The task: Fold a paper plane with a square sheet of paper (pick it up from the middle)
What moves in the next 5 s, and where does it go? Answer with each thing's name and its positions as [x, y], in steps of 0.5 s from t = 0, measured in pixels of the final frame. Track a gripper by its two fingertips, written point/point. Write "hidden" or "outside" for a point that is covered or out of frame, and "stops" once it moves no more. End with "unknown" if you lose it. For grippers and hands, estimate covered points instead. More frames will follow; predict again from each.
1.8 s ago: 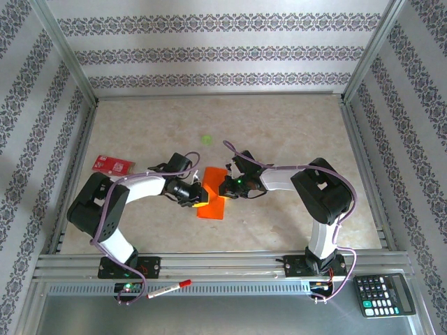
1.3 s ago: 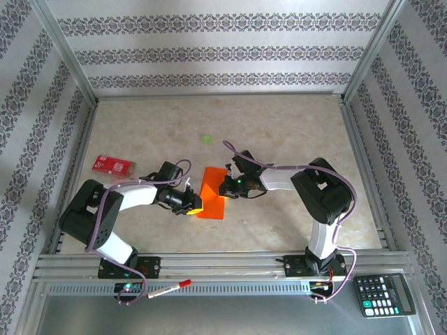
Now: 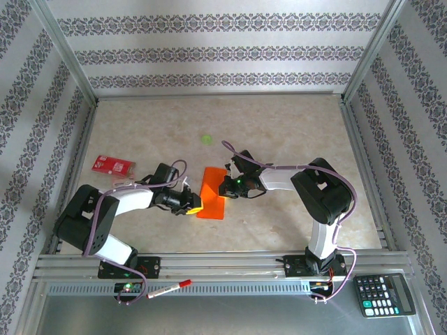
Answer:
robot's left gripper: [200, 209]/[203, 207] [205, 189]/[207, 188] [206, 182]/[208, 180] [204, 179]/[206, 177] [207, 173]/[210, 171] [205, 172]/[209, 169] [204, 194]/[206, 193] [205, 200]/[207, 198] [203, 204]/[204, 203] [202, 206]/[202, 206] [201, 201]/[201, 201]

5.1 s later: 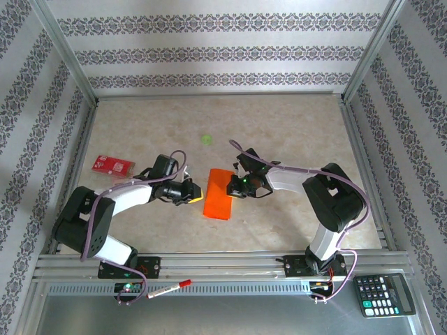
robot's left gripper: [202, 198]/[203, 197] [212, 206]/[213, 205] [208, 206]/[209, 206] [207, 206]/[210, 204] [202, 207]/[210, 204] [210, 212]/[214, 211] [216, 213]/[216, 212] [215, 212]/[215, 212] [212, 213]/[212, 213] [207, 209]/[212, 208] [215, 205]/[217, 204]

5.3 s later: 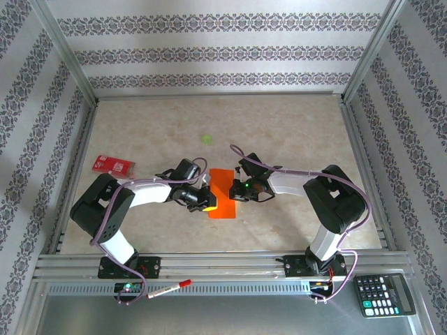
robot's left gripper: [216, 207]/[217, 207] [213, 207]/[214, 206] [214, 199]/[216, 198] [213, 200]/[214, 200] [211, 202]/[211, 202] stops
robot's right gripper: [231, 198]/[232, 199] [231, 199]/[232, 199] [231, 198]/[232, 199] [231, 198]/[232, 199] [230, 199]/[231, 199] [230, 203]/[232, 203] [222, 189]/[223, 189] [211, 185]/[211, 185] [212, 185]/[212, 185] [213, 184]/[213, 184] [217, 178]/[217, 178]

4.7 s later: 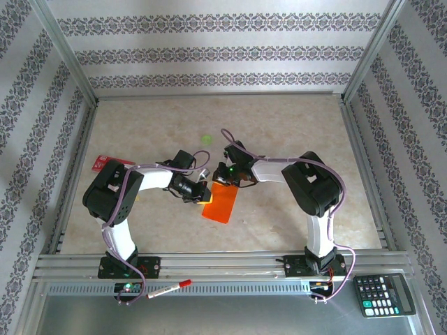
robot's left gripper: [210, 204]/[210, 204] [210, 204]/[210, 204] [210, 204]/[210, 204] [211, 203]/[211, 203] [211, 203]/[211, 203] [211, 203]/[211, 203] [211, 204]/[211, 204] [211, 204]/[211, 204] [211, 204]/[211, 204] [211, 203]/[211, 203] [212, 191]/[212, 191]
robot's right gripper: [215, 180]/[215, 180] [217, 177]/[217, 177] [221, 168]/[221, 168] [230, 162]/[230, 162] [214, 176]/[214, 176] [212, 180]/[212, 180] [216, 174]/[216, 174] [226, 161]/[226, 161] [218, 174]/[218, 174] [217, 178]/[217, 178] [217, 178]/[217, 178]

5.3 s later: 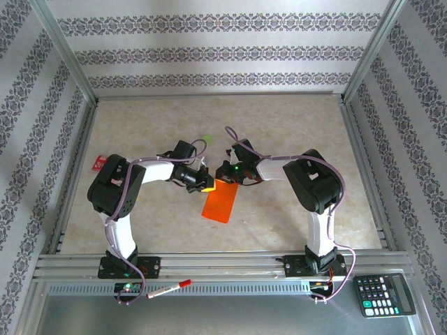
robot's left gripper: [215, 188]/[215, 188] [212, 192]/[212, 192] [209, 202]/[209, 202] [207, 213]/[207, 213] [206, 220]/[206, 220] [202, 216]/[205, 215] [213, 194]/[214, 194] [220, 193]/[220, 193] stops
robot's right gripper: [217, 178]/[217, 178] [217, 178]/[217, 178] [217, 178]/[217, 178] [217, 179]/[217, 179] [216, 179]/[216, 179] [215, 180]/[215, 180] [239, 186]/[243, 187] [240, 206]/[245, 207] [238, 216]/[243, 218] stops

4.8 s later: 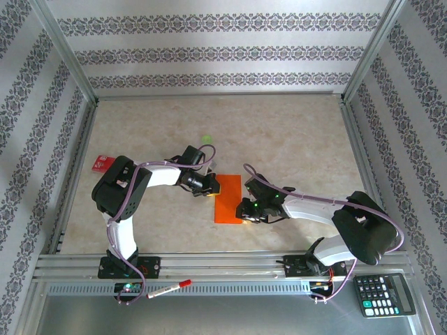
robot's left gripper: [220, 194]/[220, 194] [220, 194]/[220, 194] [220, 194]/[220, 194] [220, 194]/[220, 194] [220, 194]/[220, 194] [220, 194]/[220, 194] [220, 194]/[220, 194] [220, 194]/[220, 194] [220, 194]/[220, 194] [214, 190]/[222, 189] [225, 211]/[236, 224]
robot's right gripper: [237, 216]/[242, 218] [237, 217]/[242, 218] [234, 216]/[239, 218] [230, 212]/[235, 213] [229, 208]/[236, 210] [228, 203]/[237, 206] [228, 201]/[236, 205] [232, 200]/[238, 203] [236, 192]/[236, 192] [238, 195]/[238, 195] [238, 195]/[238, 195]

